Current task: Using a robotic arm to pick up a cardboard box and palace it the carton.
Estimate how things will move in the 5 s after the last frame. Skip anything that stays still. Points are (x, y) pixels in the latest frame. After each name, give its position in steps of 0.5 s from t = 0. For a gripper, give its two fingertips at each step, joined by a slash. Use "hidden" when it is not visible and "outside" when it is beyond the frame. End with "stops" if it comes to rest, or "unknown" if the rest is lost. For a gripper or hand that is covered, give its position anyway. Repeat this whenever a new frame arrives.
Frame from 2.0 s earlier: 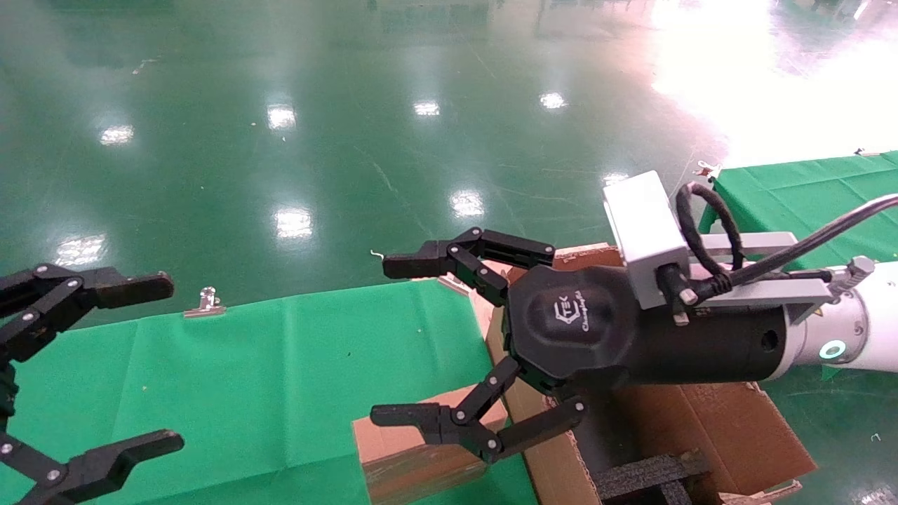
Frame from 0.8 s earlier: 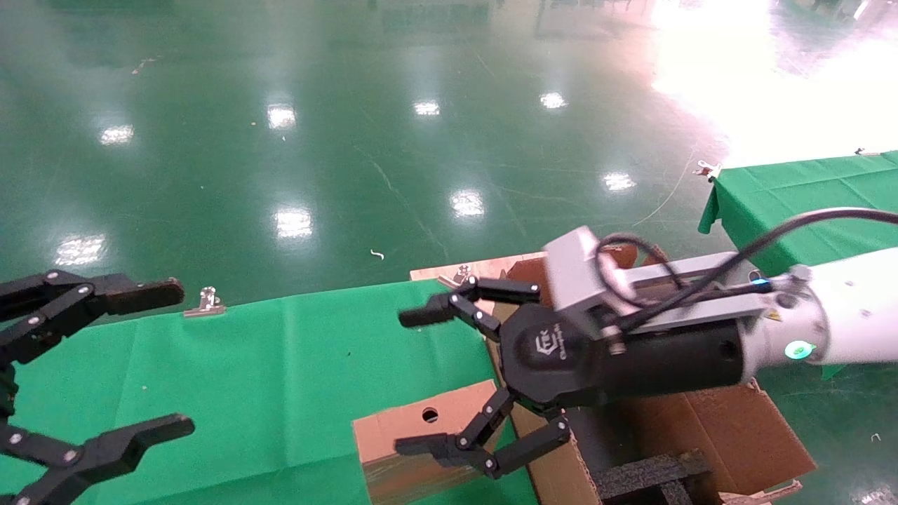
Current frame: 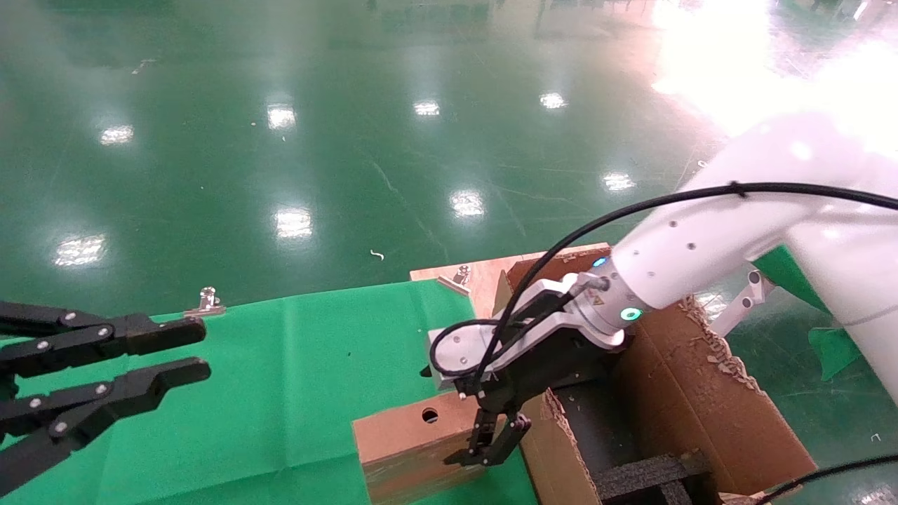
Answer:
small cardboard box with round hole: (429, 443) (429, 443) (429, 443) (429, 443) (432, 449) (498, 359) (563, 269) (639, 260) (677, 296) (704, 325) (717, 335)
robot's left gripper: (100, 393)/(97, 348) (102, 376)/(101, 363) (102, 386)/(99, 354) (91, 419)/(86, 330) (73, 449)/(67, 315) (66, 457)/(61, 311) stops
robot's right gripper: (453, 453)/(432, 385) (475, 450)/(447, 388) (476, 450)/(448, 392) (469, 445)/(449, 402) (460, 418)/(451, 395) (469, 288)/(464, 267) (557, 226)/(555, 205) (710, 274)/(710, 254) (735, 308)/(737, 289) (723, 320)/(734, 308) (727, 324)/(740, 315)

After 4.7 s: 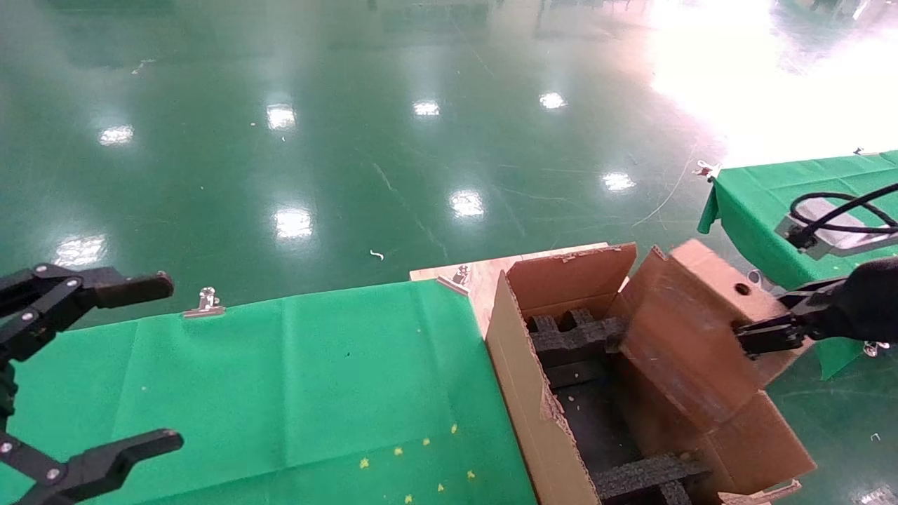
small cardboard box with round hole: (713, 335) (721, 334) (722, 338) (707, 347) (686, 349) (672, 355) (666, 369) (665, 385) (666, 397) (666, 403) (659, 404)
robot's right gripper: (727, 324)/(739, 314) (733, 321)/(746, 313) (745, 322)/(760, 318) (726, 329)/(740, 326) (700, 329)/(713, 326) (685, 338)/(698, 336) (675, 356)/(687, 354) (670, 382)/(681, 379) (673, 405)/(684, 402) (670, 411)/(681, 408) (666, 398)/(683, 394)

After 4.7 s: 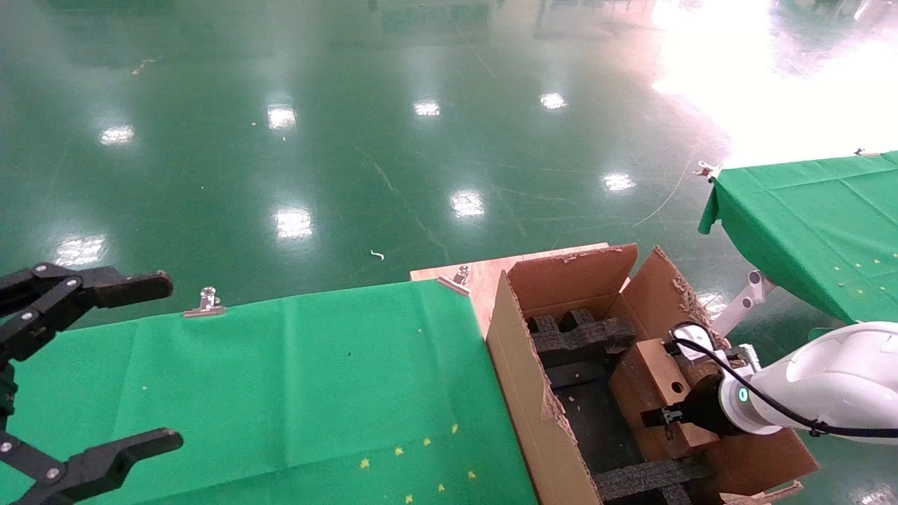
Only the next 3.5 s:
small cardboard box with round hole: (665, 404) (655, 405) (645, 405) stops
robot's right gripper: (669, 409)/(681, 406) (660, 378)/(684, 373) (614, 268)/(655, 260) (578, 206)/(627, 200) (535, 250)/(580, 236) (466, 305)/(504, 279) (400, 354)/(429, 303) (370, 394)/(381, 295)

